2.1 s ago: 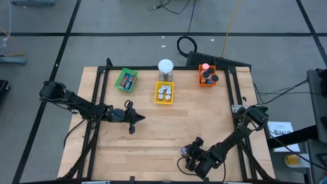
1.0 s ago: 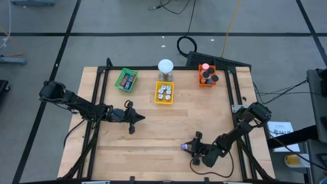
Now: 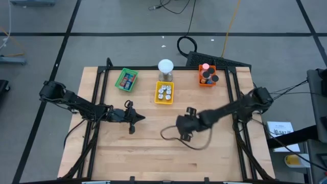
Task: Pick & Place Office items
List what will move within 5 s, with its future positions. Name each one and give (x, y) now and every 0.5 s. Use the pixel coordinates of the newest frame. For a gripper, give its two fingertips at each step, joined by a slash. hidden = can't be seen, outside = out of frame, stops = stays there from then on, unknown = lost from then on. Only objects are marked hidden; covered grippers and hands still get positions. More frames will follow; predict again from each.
robot's right gripper: (181, 127)/(182, 123) (190, 122)/(191, 118) (188, 124)/(189, 119) (187, 124)/(188, 118) (185, 123)/(188, 115) (183, 125)/(186, 118) (181, 123)/(183, 120) (166, 99)/(167, 95) (163, 100)/(164, 97) stops

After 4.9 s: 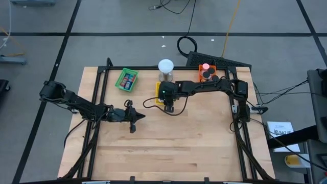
robot's left gripper: (145, 116)/(145, 116) (145, 116)/(145, 116) (145, 116)/(145, 116) (145, 116)/(145, 116) (145, 116)/(145, 116) (147, 102)/(147, 102) (155, 89)/(156, 89) (157, 87)/(157, 87) (148, 84)/(148, 84) (140, 76)/(140, 77) (136, 72)/(136, 72)
robot's right gripper: (163, 102)/(164, 98) (163, 99)/(164, 95) (165, 98)/(165, 94) (164, 99)/(165, 94) (164, 98)/(166, 92) (177, 91)/(178, 91) (180, 92)/(180, 92) (178, 92)/(178, 92) (180, 92)/(180, 92) (183, 91)/(183, 91) (183, 91)/(183, 91)

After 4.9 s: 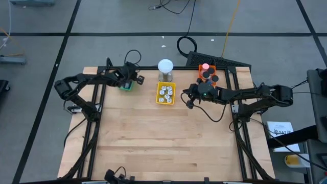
robot's left gripper: (136, 73)/(136, 73) (135, 70)/(135, 70) (144, 83)/(144, 83) (137, 90)/(137, 90) (131, 93)/(131, 93) (129, 96)/(129, 96) (128, 99)/(128, 99) stops
robot's right gripper: (183, 91)/(183, 91) (182, 92)/(182, 92) (188, 98)/(188, 98) (201, 96)/(201, 96) (207, 95)/(207, 95) (207, 95)/(207, 95) (207, 95)/(207, 95) (207, 94)/(207, 94) stops

